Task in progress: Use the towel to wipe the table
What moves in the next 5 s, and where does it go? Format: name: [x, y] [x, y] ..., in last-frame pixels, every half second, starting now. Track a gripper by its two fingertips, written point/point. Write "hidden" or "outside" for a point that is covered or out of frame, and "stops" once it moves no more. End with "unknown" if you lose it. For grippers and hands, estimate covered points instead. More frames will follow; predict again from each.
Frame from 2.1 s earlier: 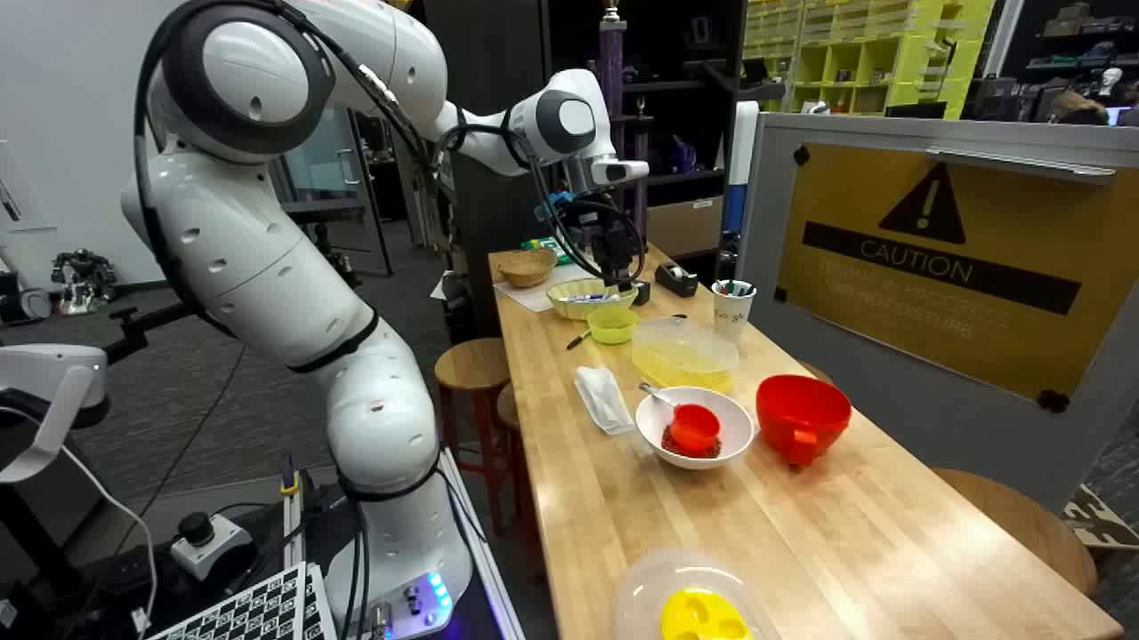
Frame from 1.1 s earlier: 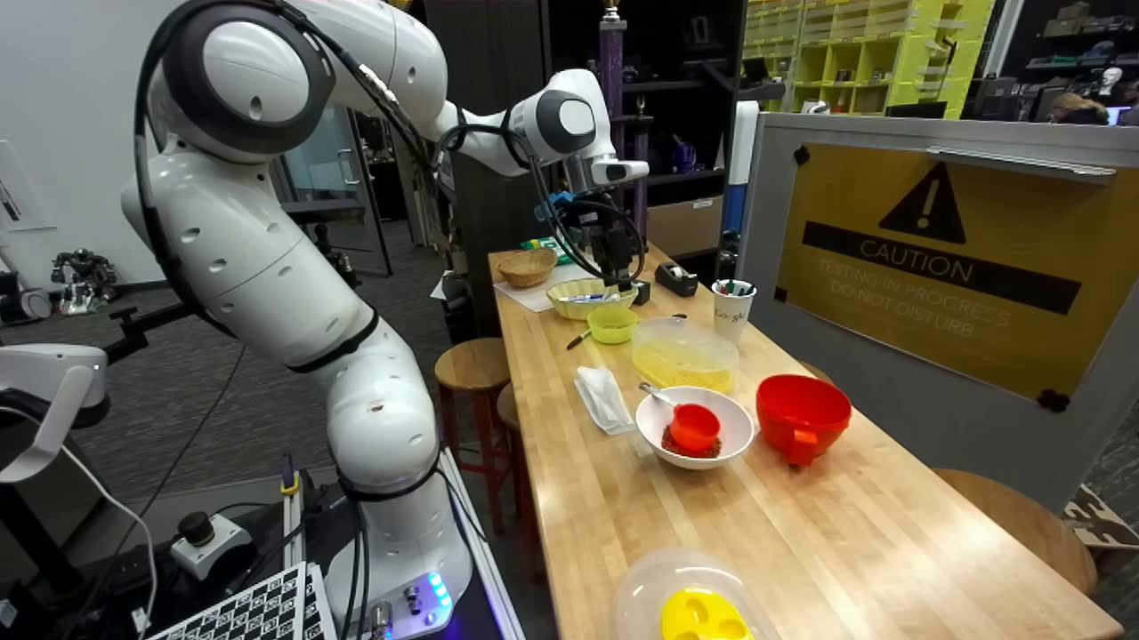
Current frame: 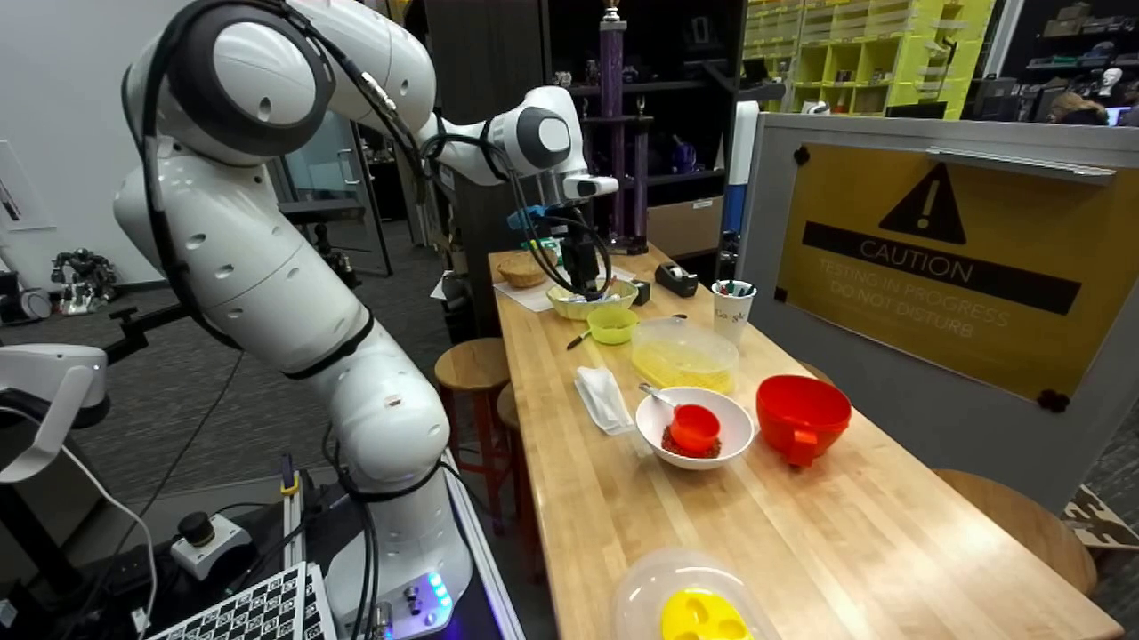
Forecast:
gripper: [593, 300]/[580, 293] [576, 311]/[565, 302] [595, 332]/[582, 321] [610, 361]/[596, 349] [601, 364]/[586, 352] [596, 374]/[579, 361] [592, 389]/[574, 377] [592, 396]/[573, 383] [595, 390]/[577, 377] [597, 394]/[579, 381] [599, 393]/[586, 383]

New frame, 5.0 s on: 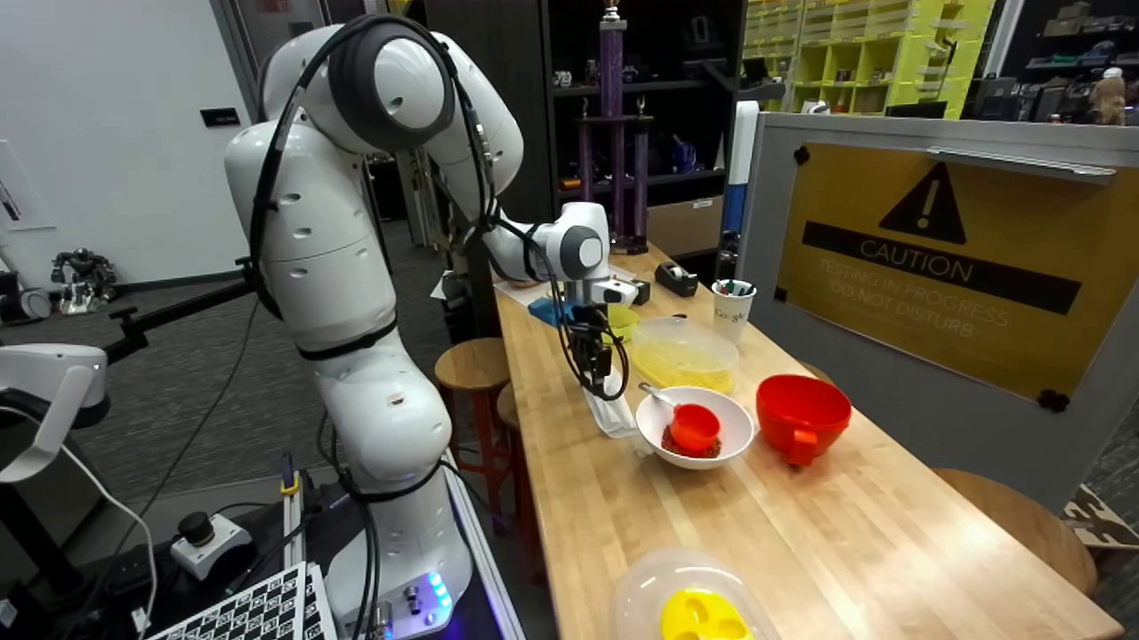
white towel: [607, 405] [607, 407] [604, 406] [599, 401] [593, 393] [585, 383] [577, 373] [579, 378] [593, 389] [601, 400] [608, 411]
gripper: [599, 393]/[586, 383] [595, 390]/[593, 389] [593, 389]/[593, 389] [588, 382]/[588, 382] [580, 374]/[579, 374] [572, 362]/[571, 362] [562, 352]/[562, 352] [566, 357]/[566, 357] [585, 369]/[584, 369] [608, 383]/[607, 383] [624, 391]/[624, 391]

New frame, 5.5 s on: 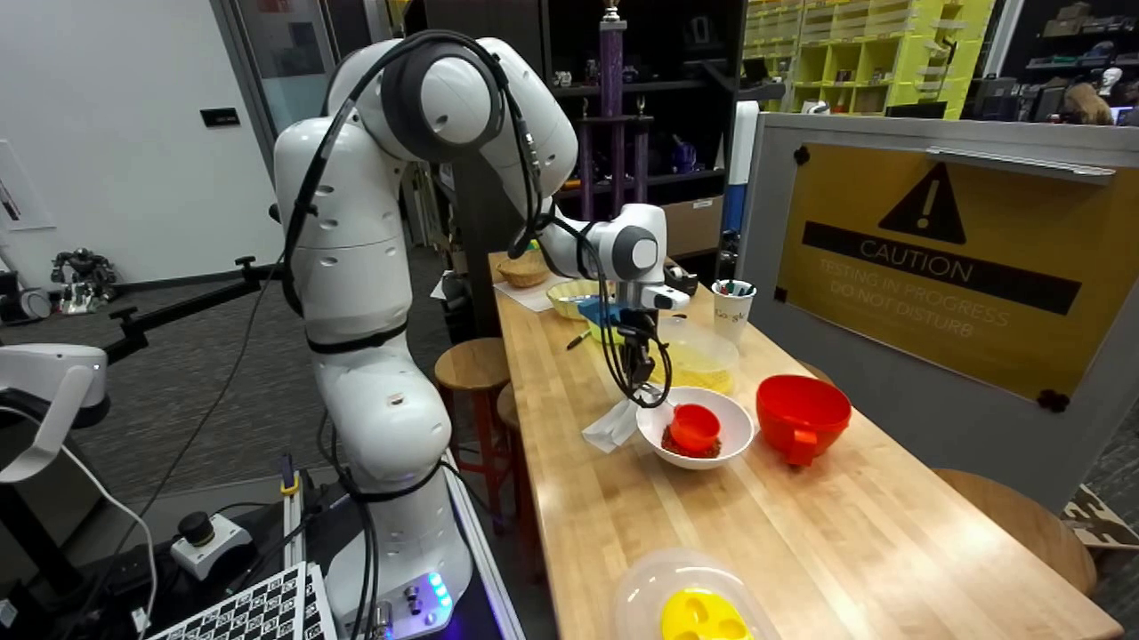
white towel: [616, 421] [617, 422] [606, 408] [596, 395] [589, 387] [587, 383] [586, 380] [593, 387] [604, 400] [613, 411] [619, 421]
gripper: [634, 398]/[634, 398] [635, 398]/[635, 398] [615, 387]/[615, 387] [589, 375]/[588, 375] [575, 367]/[574, 367] [568, 359]/[567, 359] [570, 358]/[569, 358] [590, 367]/[590, 367] [610, 382]/[610, 382] [627, 391]/[627, 391] [638, 399]/[638, 399]

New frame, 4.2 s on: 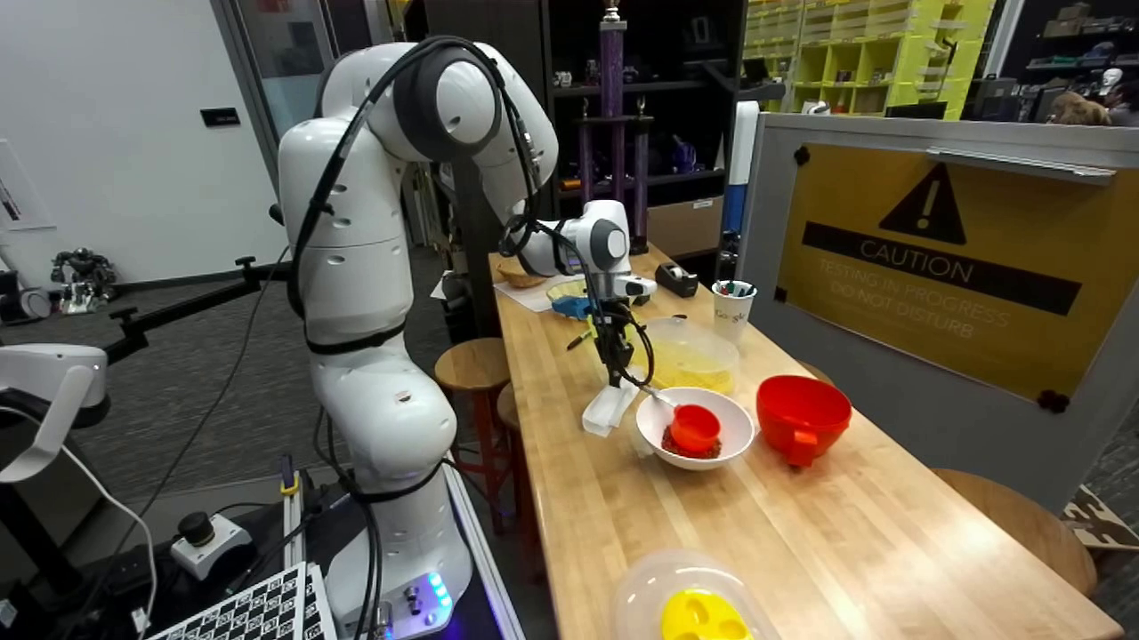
white towel: [609, 405] [615, 415] [620, 422] [622, 423] [623, 423] [623, 423] [623, 423] [622, 422] [620, 419] stops
gripper: [616, 385]/[616, 385] [632, 394]/[632, 394] [641, 401]/[641, 400] [644, 402]/[641, 399] [645, 402]/[641, 397] [645, 402]/[641, 397] [645, 402]/[641, 397] [645, 402]/[641, 397] [647, 402]/[640, 394] [653, 398]/[639, 383] [654, 392]/[638, 376]

